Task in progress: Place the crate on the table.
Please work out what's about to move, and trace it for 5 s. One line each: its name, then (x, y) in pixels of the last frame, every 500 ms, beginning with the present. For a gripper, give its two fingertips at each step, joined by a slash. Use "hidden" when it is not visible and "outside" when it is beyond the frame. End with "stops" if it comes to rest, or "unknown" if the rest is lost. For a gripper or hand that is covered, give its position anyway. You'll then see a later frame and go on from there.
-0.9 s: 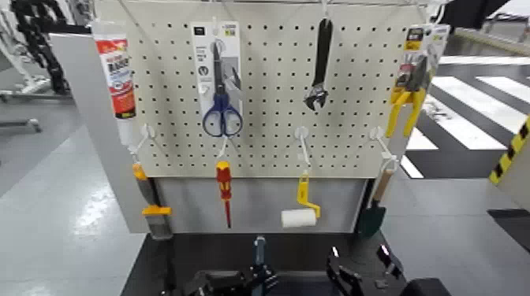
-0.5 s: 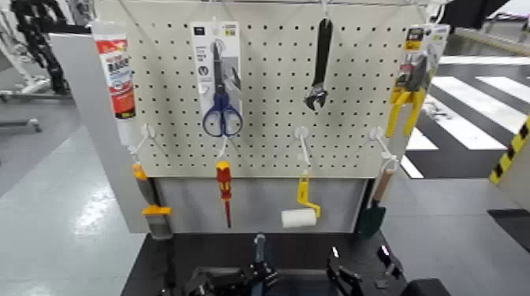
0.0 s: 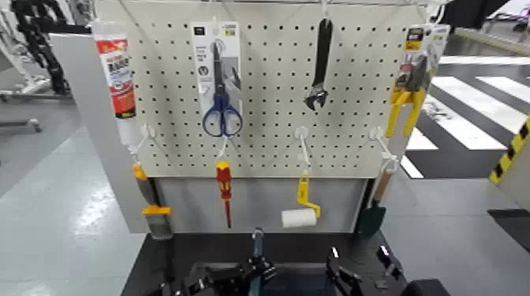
dark blue crate with handle: (260, 284) (260, 281) (260, 277) (260, 273) (260, 268) stops
left gripper: (270, 262)/(276, 272) (267, 256)/(272, 265) (266, 247)/(271, 256) (267, 238)/(271, 248) (269, 232)/(273, 241) (269, 229)/(273, 242) (265, 224)/(267, 247) (257, 224)/(250, 251) (243, 227)/(231, 249) (219, 235)/(205, 240) (195, 236)/(148, 234)

